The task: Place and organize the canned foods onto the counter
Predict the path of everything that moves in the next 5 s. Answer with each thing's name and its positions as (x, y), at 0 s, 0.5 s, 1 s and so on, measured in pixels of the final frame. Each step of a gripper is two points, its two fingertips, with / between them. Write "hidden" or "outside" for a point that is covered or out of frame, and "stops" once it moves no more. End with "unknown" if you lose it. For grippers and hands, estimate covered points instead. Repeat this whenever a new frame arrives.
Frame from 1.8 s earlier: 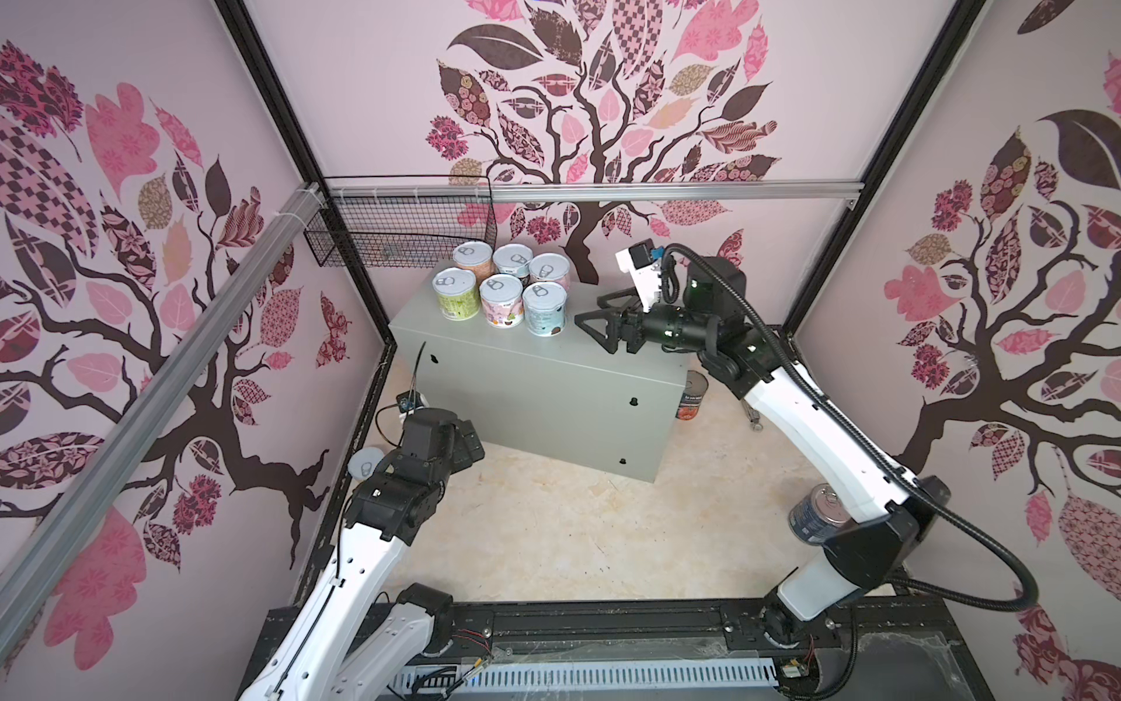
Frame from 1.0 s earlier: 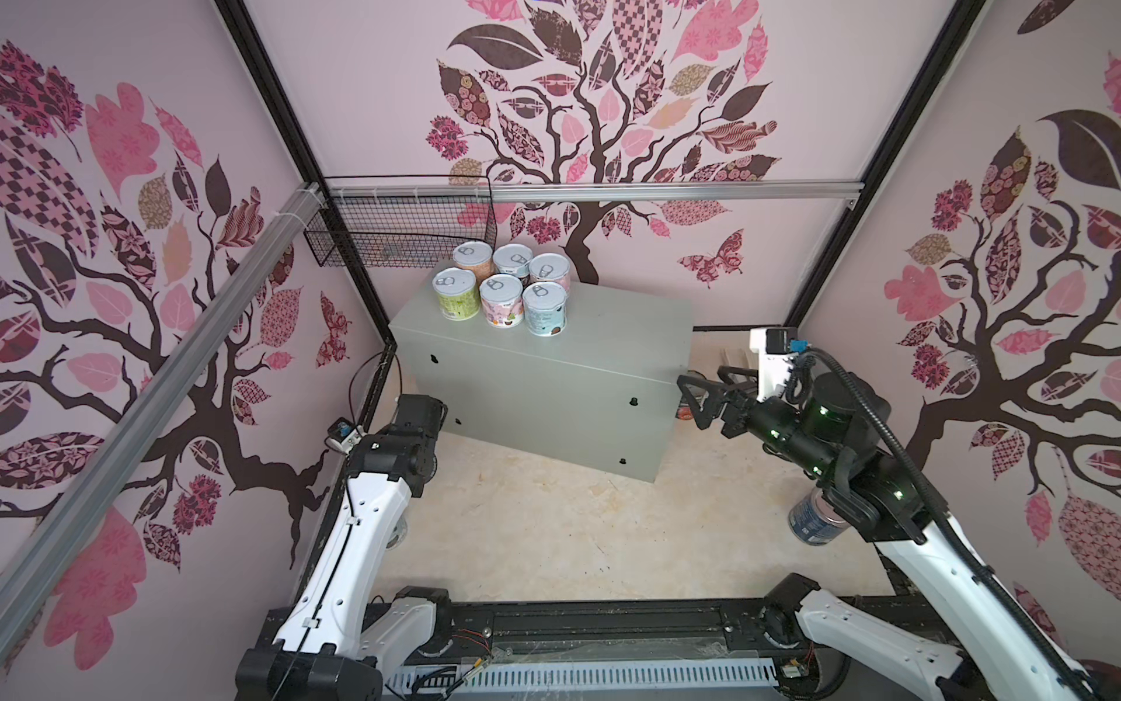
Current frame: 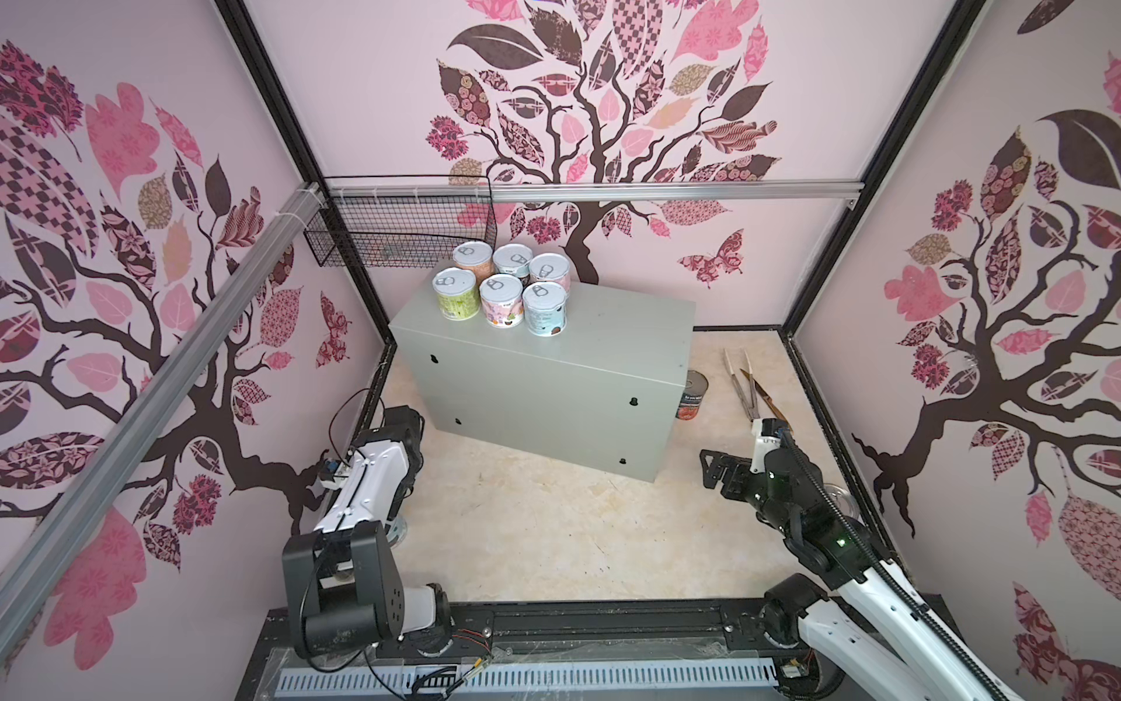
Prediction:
robot's left gripper: (363, 531)/(383, 488) (367, 540)/(385, 498) (366, 540)/(383, 499) (368, 520)/(387, 476) (371, 536)/(387, 491) (369, 535)/(386, 491) (369, 527)/(385, 479) (370, 534)/(387, 488) (374, 545)/(389, 499) (376, 552)/(389, 511) (381, 538)/(396, 506)
robot's right gripper: (701, 453)/(743, 462) (693, 461)/(733, 472) (690, 457)/(729, 467) (689, 458)/(728, 468) (689, 458)/(728, 468) (687, 461)/(726, 471) stops

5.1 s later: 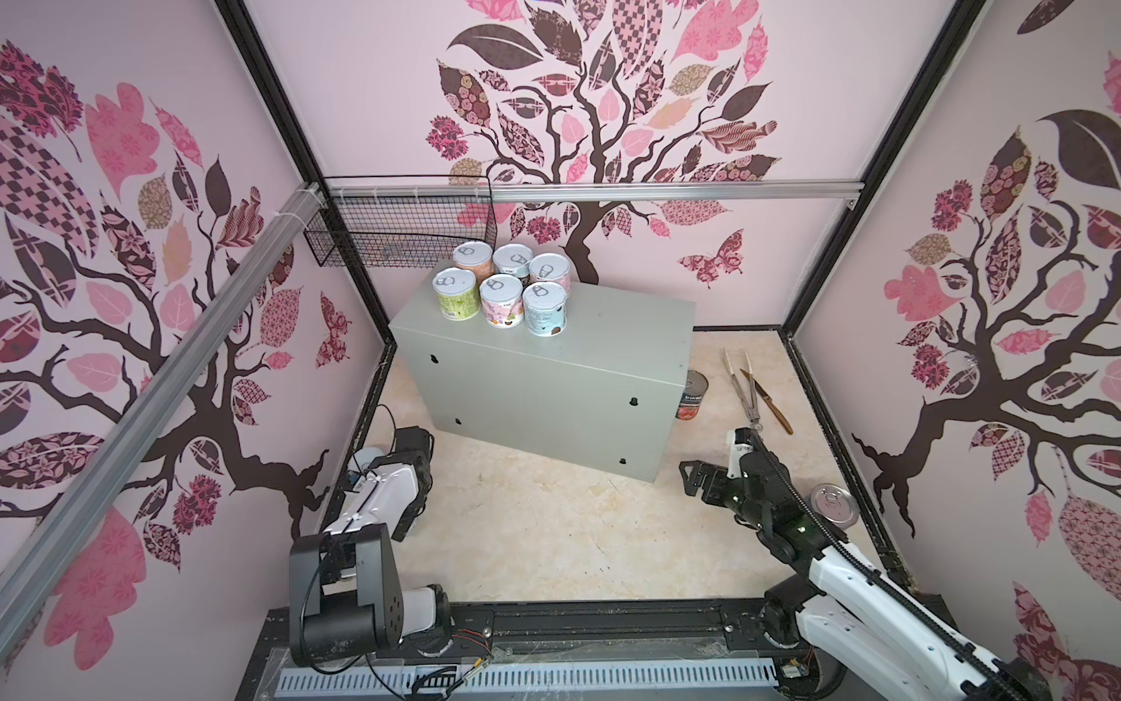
robot's left gripper: (384, 532)/(402, 502) (405, 500)/(434, 478) (430, 482)/(466, 472) (486, 456)/(524, 465) (533, 410)/(573, 429) (592, 358)/(632, 376) (596, 337)/(635, 348) (597, 323)/(636, 332) (593, 317)/(645, 328) (538, 299)/(600, 310) (483, 401)/(539, 412)
robot's right gripper: (681, 465)/(719, 473) (682, 464)/(719, 472) (683, 463)/(720, 471) (685, 464)/(722, 471) (685, 465)/(723, 473) (685, 466)/(722, 473) (681, 473)/(717, 479) (678, 475)/(713, 480) (699, 442)/(731, 444) (697, 413)/(736, 407) (650, 392)/(694, 375)

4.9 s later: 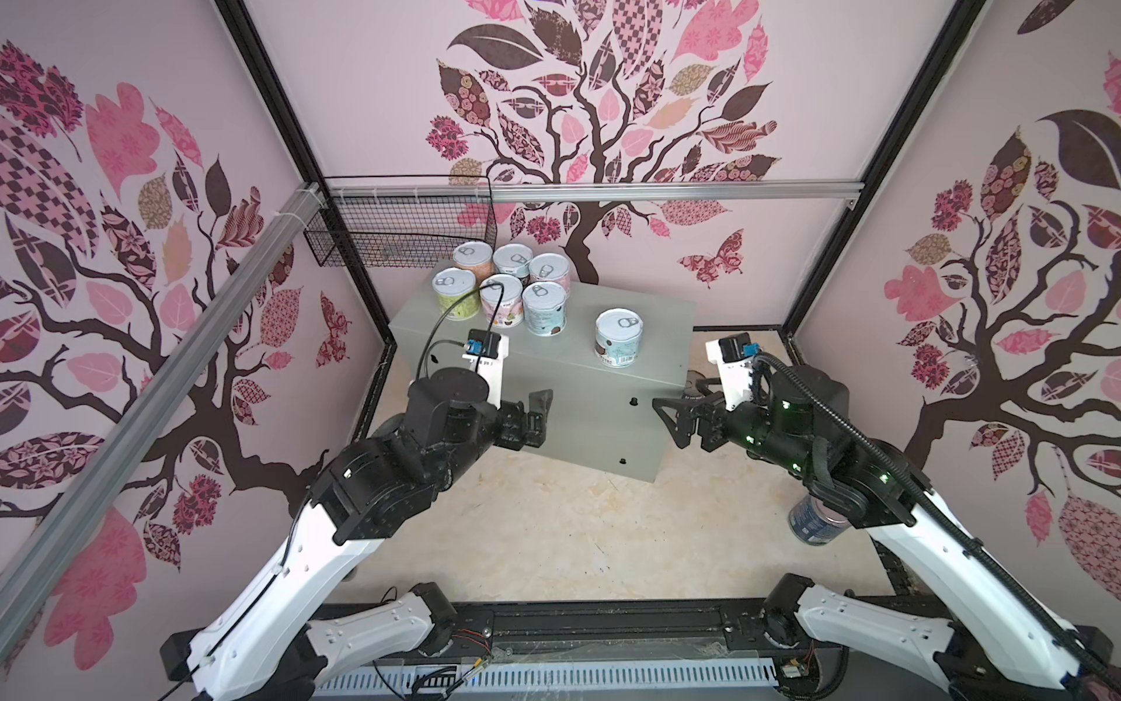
light teal can: (618, 336) (618, 336) (618, 336) (617, 335) (604, 317) (604, 293) (596, 288) stops
robot's left gripper: (493, 382)/(549, 394) (473, 443)/(526, 452) (481, 456)/(531, 465) (485, 460)/(534, 470) (486, 461)/(535, 472) (487, 462)/(536, 472) (488, 462)/(536, 472) (488, 462)/(536, 472) (487, 461)/(536, 472) (463, 456)/(515, 455) (422, 445)/(476, 433)
robot's right gripper: (655, 401)/(697, 382) (631, 372)/(677, 355) (605, 353)/(651, 337) (592, 334)/(634, 320) (582, 314)/(618, 301) (583, 283)/(619, 275) (574, 279)/(609, 271) (567, 275)/(603, 268) (563, 276)/(607, 267) (565, 272)/(610, 262) (614, 263)/(664, 252)

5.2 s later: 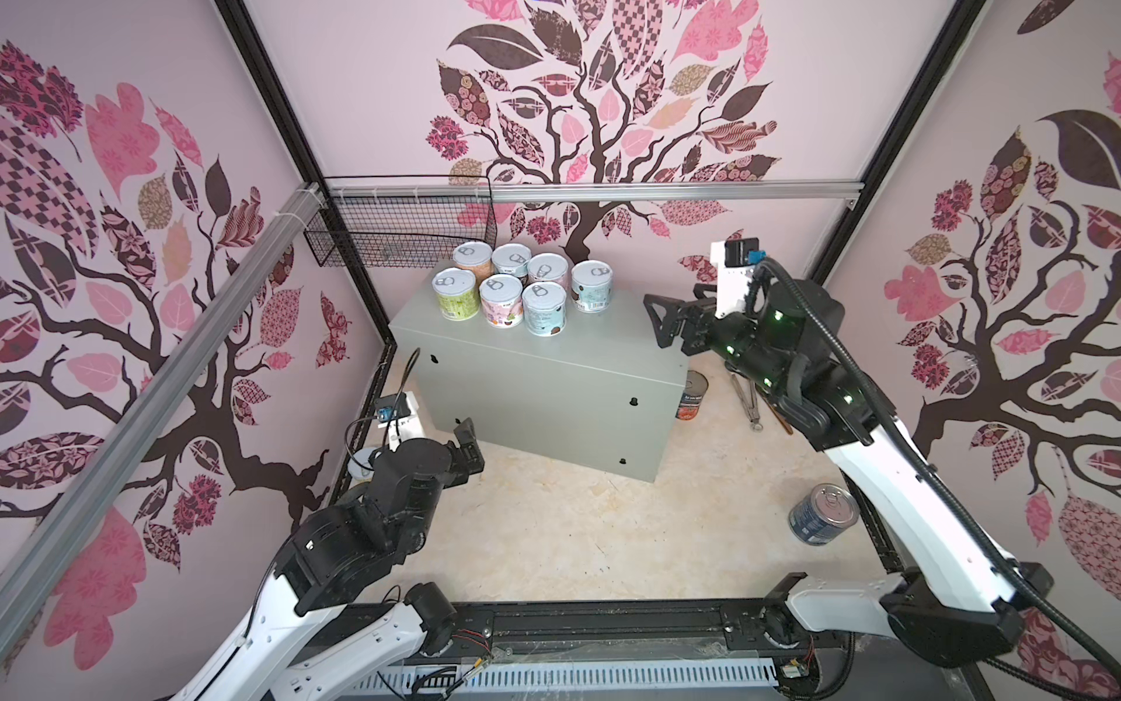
robot's left gripper: (415, 436)/(473, 422) (388, 459)/(435, 429) (360, 459)/(398, 422) (346, 465)/(377, 427) (343, 468)/(372, 432) (350, 469)/(377, 435) (349, 469)/(376, 435) (341, 467)/(370, 433) (348, 477)/(376, 442) (357, 485)/(381, 457) (366, 475)/(388, 453)
robot's right gripper: (645, 298)/(694, 288) (704, 379)/(753, 374) (721, 434)/(769, 438) (728, 439)/(770, 457) (708, 447)/(744, 468) (701, 437)/(734, 457) (698, 435)/(730, 454) (695, 435)/(726, 454) stops

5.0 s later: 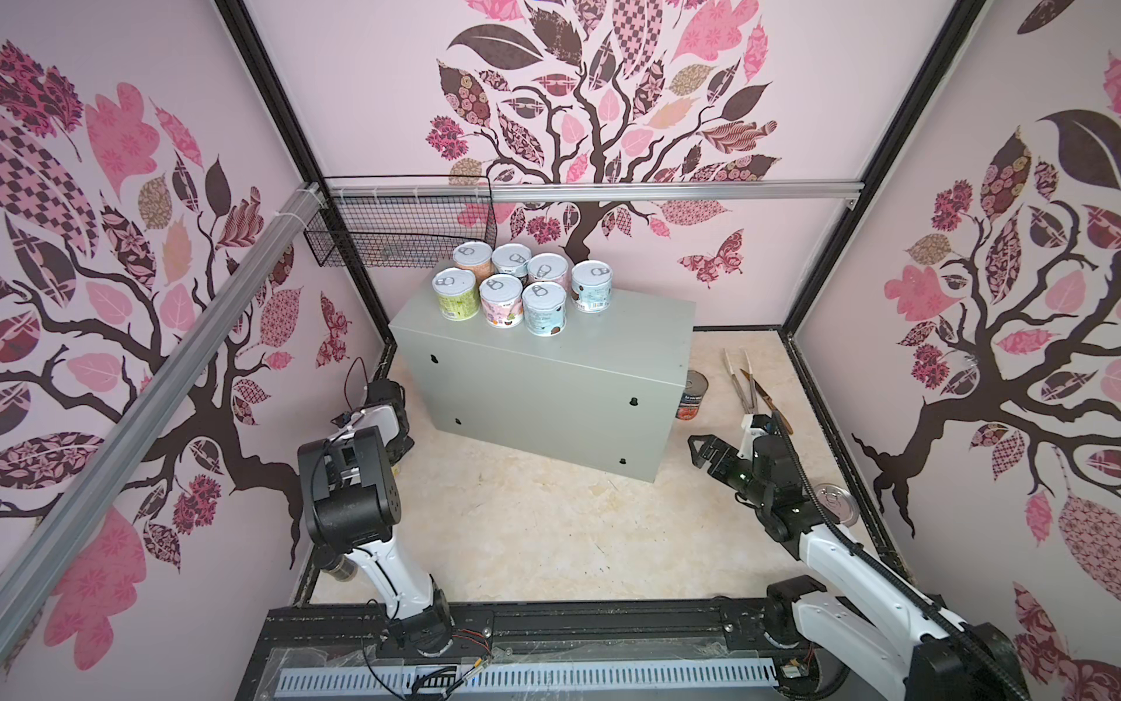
yellow can: (380, 461) hidden hidden hidden hidden hidden hidden hidden hidden (595, 324) (595, 324)
robot's left gripper: (366, 475)/(388, 453) (373, 450)/(399, 425) (434, 435)/(471, 425) (476, 406)/(517, 412) (545, 357)/(587, 375) (578, 341)/(616, 360) (576, 327)/(614, 342) (576, 317)/(613, 329) (570, 307)/(618, 320) (569, 290)/(628, 308) (507, 341)/(568, 358)
robot's right gripper: (690, 439)/(720, 456) (688, 439)/(716, 455) (689, 442)/(716, 457) (694, 432)/(724, 445) (694, 436)/(726, 448) (693, 443)/(725, 454) (687, 452)/(719, 463) (684, 449)/(715, 459) (690, 444)/(721, 454) (702, 421)/(736, 429) (716, 390)/(754, 392)

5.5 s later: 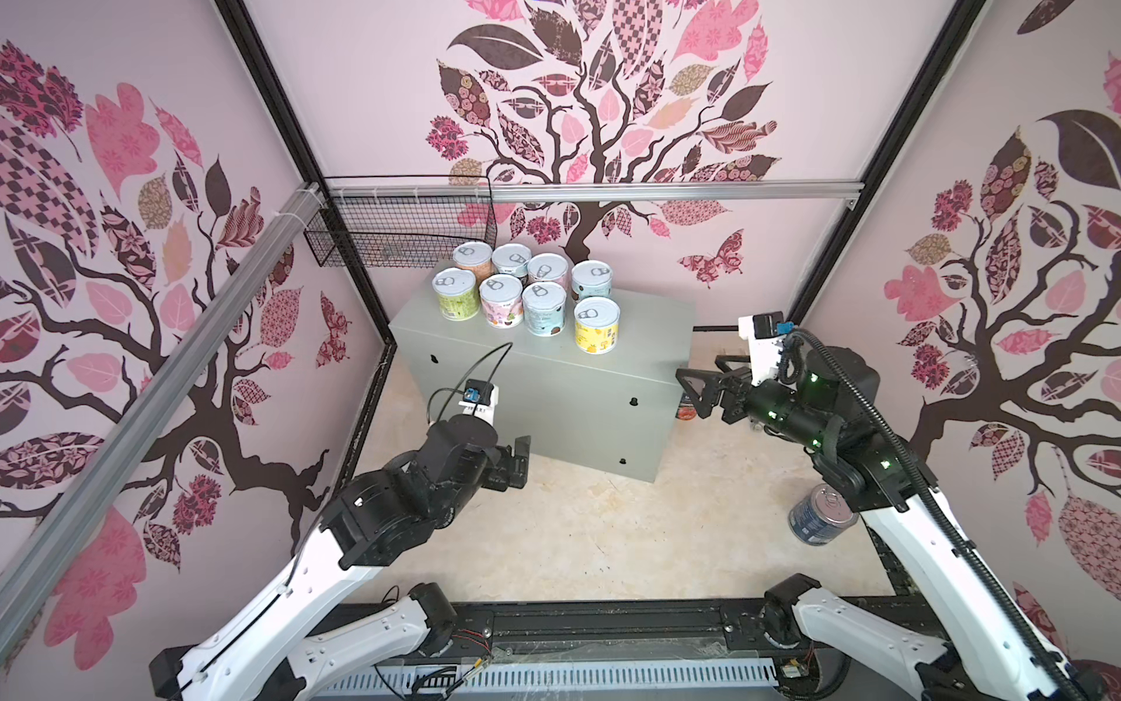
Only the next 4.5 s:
robot's left gripper: (475, 429)/(529, 440) (479, 458)/(531, 464) stops
robot's right gripper: (678, 372)/(717, 359) (634, 378)/(665, 361) (611, 353)/(636, 341) (596, 339)/(620, 329) (589, 331)/(610, 322) (585, 330)/(615, 319) (635, 330)/(671, 319) (699, 342)/(733, 340) (653, 301)/(674, 300) (624, 272)/(642, 271)

